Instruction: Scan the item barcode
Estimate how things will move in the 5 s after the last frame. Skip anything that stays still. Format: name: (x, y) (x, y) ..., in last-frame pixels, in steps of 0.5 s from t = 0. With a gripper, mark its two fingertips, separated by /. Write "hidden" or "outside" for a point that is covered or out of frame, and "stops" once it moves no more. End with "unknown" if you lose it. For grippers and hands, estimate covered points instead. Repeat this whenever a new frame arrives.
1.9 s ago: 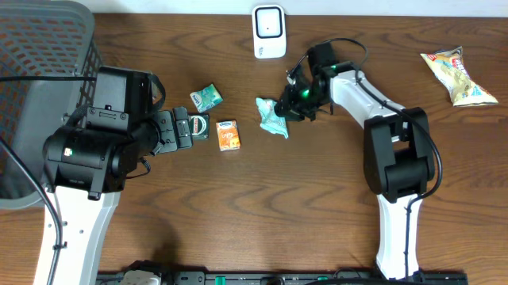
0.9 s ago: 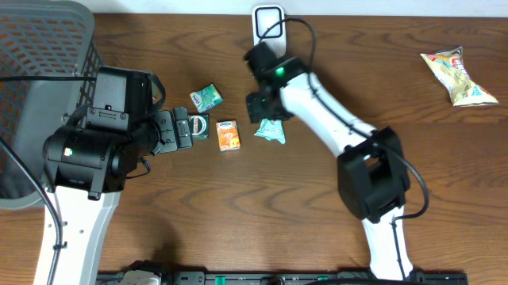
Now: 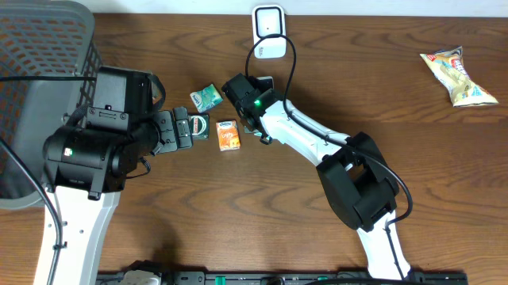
robot's right gripper: (260, 119)/(276, 117) (268, 118)/(276, 117) (272, 112)/(272, 112) (272, 112)/(281, 113) (258, 120)/(273, 117) (269, 121)/(272, 120) (267, 112)/(267, 112) (283, 128)/(284, 128) (254, 123)/(285, 109) (246, 139)/(272, 118) (258, 135)/(270, 123)

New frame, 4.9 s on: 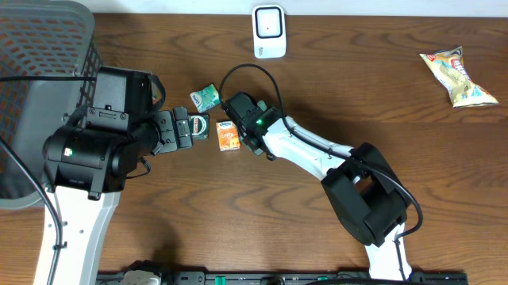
light teal soft packet: (265, 123) (265, 123) (262, 117) (271, 121) (288, 139) (302, 143) (305, 144) (297, 136) (288, 120) (283, 105) (277, 89)
robot's right gripper: (258, 137)/(272, 122) (267, 126)/(274, 118) (270, 123)/(270, 123) (273, 116)/(273, 116) (293, 141)/(295, 142) (322, 127)/(335, 131) (304, 136)/(320, 136) (300, 142)/(300, 142) (288, 93)/(288, 93) (281, 86)/(281, 86) (277, 88)/(277, 88)

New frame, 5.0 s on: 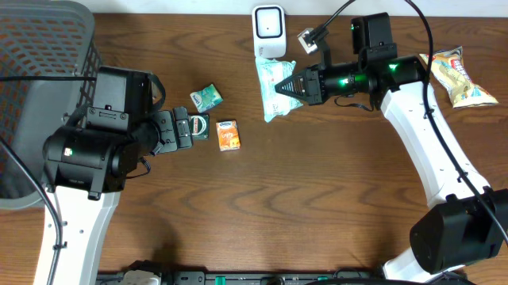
light teal soft packet: (277, 89) (286, 98) (296, 107) (305, 116) (303, 122) (306, 126) stops
robot's right gripper: (277, 88)/(277, 88) (278, 87)/(278, 87) (283, 87)/(283, 87) (316, 103)/(316, 103) (301, 133)/(311, 127) (292, 97)/(325, 88) (304, 100)/(333, 93) (303, 116)/(329, 109) (302, 128)/(326, 121) (305, 132)/(321, 127) (312, 130)/(312, 130)

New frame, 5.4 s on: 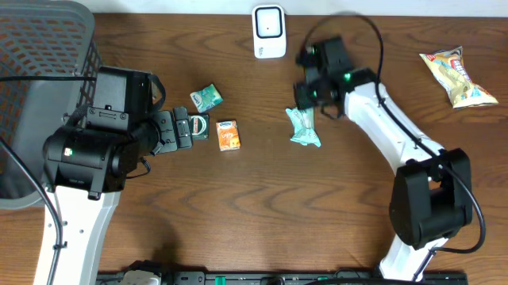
light teal soft packet: (303, 127) (303, 127) (303, 128) (299, 115) (282, 87) (268, 51) (264, 30) (262, 13) (264, 16) hidden (427, 78)
robot's right gripper: (301, 99)/(301, 99) (291, 103)/(312, 98) (299, 131)/(309, 129) (299, 114)/(300, 114) (279, 89)/(281, 88) (268, 54)/(269, 54) (264, 2)/(266, 1) (265, 16)/(267, 15) (287, 23)/(288, 23) (397, 48)/(407, 48) (396, 68)/(422, 74)

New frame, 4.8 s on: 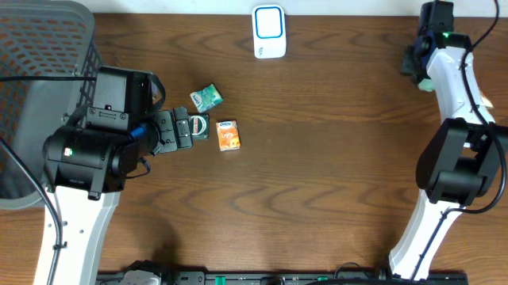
small orange packet: (228, 135) (228, 135) (228, 135) (228, 135) (228, 135) (228, 135) (228, 135) (228, 135) (228, 135) (228, 135) (249, 132)
robot's right gripper: (413, 66)/(438, 70) (333, 73)/(355, 81) (246, 111)/(264, 111) (221, 131)/(246, 125) (225, 129)/(250, 123) (224, 128)/(255, 122) (222, 129)/(257, 121) (224, 127)/(260, 119) (230, 119)/(250, 115) (221, 127)/(226, 126) (233, 138)/(240, 136)

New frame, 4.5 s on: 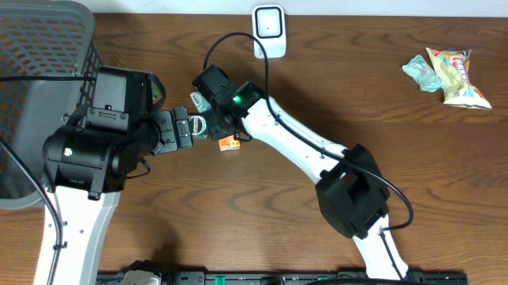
small orange packet: (228, 135) (249, 132) (270, 130) (274, 129) (274, 129) (274, 129) (274, 129) (274, 129) (274, 129) (275, 127) (262, 125)
robot's right gripper: (221, 127)/(226, 126) (233, 138)/(240, 136) (271, 131)/(271, 131) (244, 129)/(275, 120) (241, 131)/(269, 121) (252, 137)/(270, 128) (262, 130)/(277, 124) (264, 130)/(275, 126) (266, 130)/(276, 126) (270, 128)/(270, 128) (259, 128)/(259, 128)

